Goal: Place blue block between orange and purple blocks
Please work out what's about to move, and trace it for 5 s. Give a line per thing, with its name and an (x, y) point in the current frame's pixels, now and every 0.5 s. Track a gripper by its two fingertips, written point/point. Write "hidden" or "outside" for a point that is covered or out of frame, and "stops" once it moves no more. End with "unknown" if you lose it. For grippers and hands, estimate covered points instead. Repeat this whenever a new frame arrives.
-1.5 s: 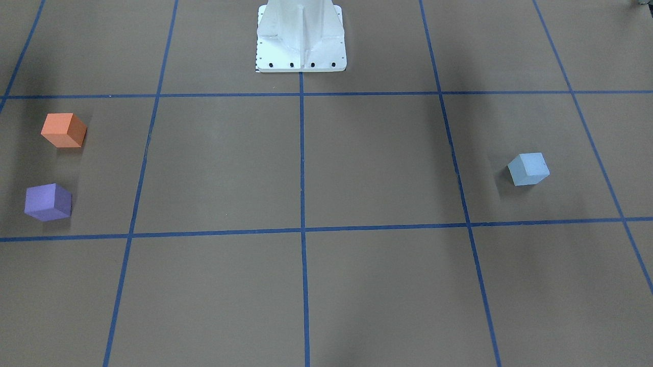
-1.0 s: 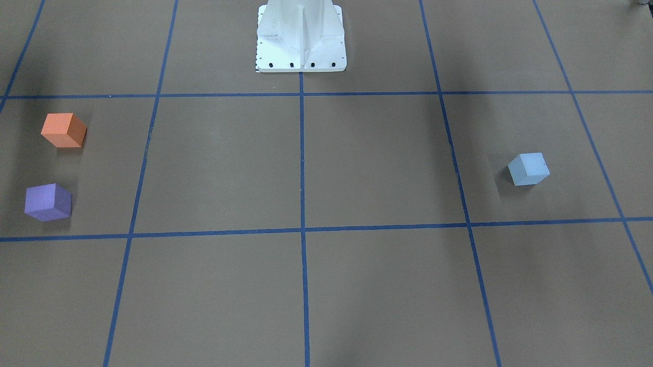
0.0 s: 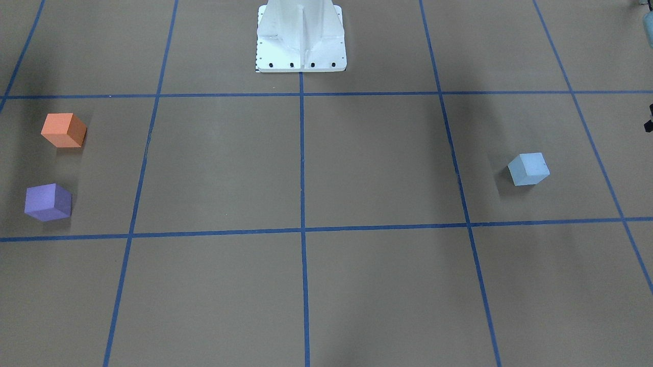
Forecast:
light blue block: (529, 169) (529, 169) (529, 169) (529, 169) (529, 169) (529, 169) (488, 170) (437, 170) (387, 170) (335, 171) (306, 172)
robot's left gripper: outside/(646, 130) (643, 151)/(606, 144) (580, 155)/(549, 154) (552, 159)/(521, 161) (543, 163)/(511, 163) (537, 166)/(508, 165) (524, 168)/(504, 166) (482, 174)/(462, 171) (392, 165)/(371, 164) (323, 168)/(302, 169) (315, 169)/(294, 169)

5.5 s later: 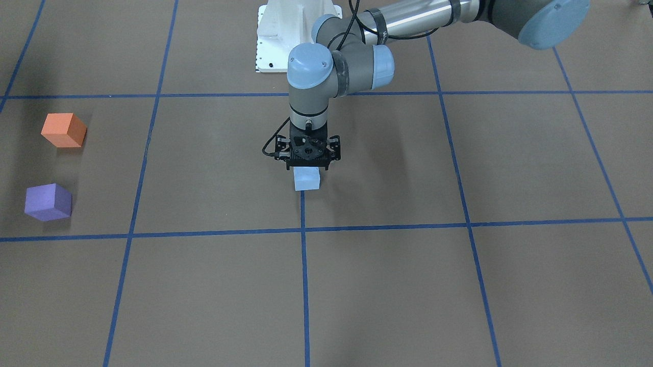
light blue block: (306, 173) (306, 173) (306, 173) (306, 173) (306, 173) (306, 173) (306, 173) (307, 173) (308, 173) (276, 172) (218, 169)
robot's left gripper: (325, 168)/(290, 167) (373, 141)/(335, 136) (494, 131)/(453, 121) (627, 131)/(581, 118) outside outside outside outside stops
robot's right gripper: outside outside outside (109, 135)/(65, 145) (233, 140)/(192, 146) (304, 159)/(264, 162) (318, 167)/(280, 170) (322, 175)/(287, 177) (320, 177)/(291, 179) (318, 179)/(296, 181) (263, 175)/(238, 177)

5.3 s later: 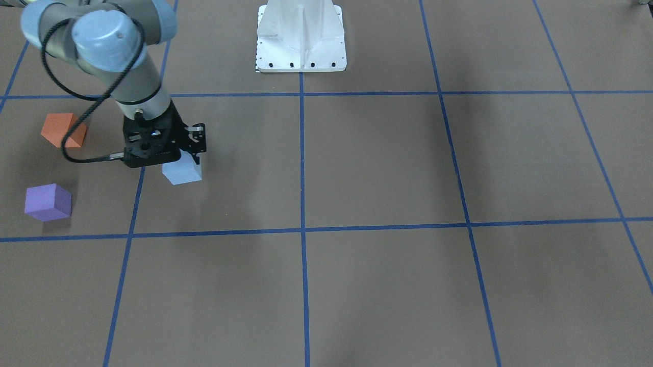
light blue block: (182, 167) (115, 161) (49, 154) (40, 157) (45, 162) (53, 161) (53, 161) (56, 162) (60, 163) stops
robot's right gripper: (200, 165)/(174, 169) (101, 154)/(75, 158) (59, 150)/(35, 152) (47, 159)/(22, 159) (60, 163)/(37, 163) (70, 163)/(47, 163) (69, 162)/(47, 163) (72, 161)/(41, 162) (75, 156)/(37, 158) (35, 146)/outside outside

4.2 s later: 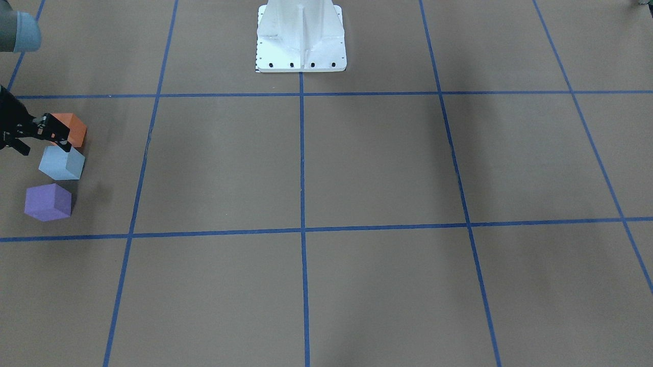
robot's right gripper: (68, 152)/(30, 155) outside outside outside outside outside outside stops

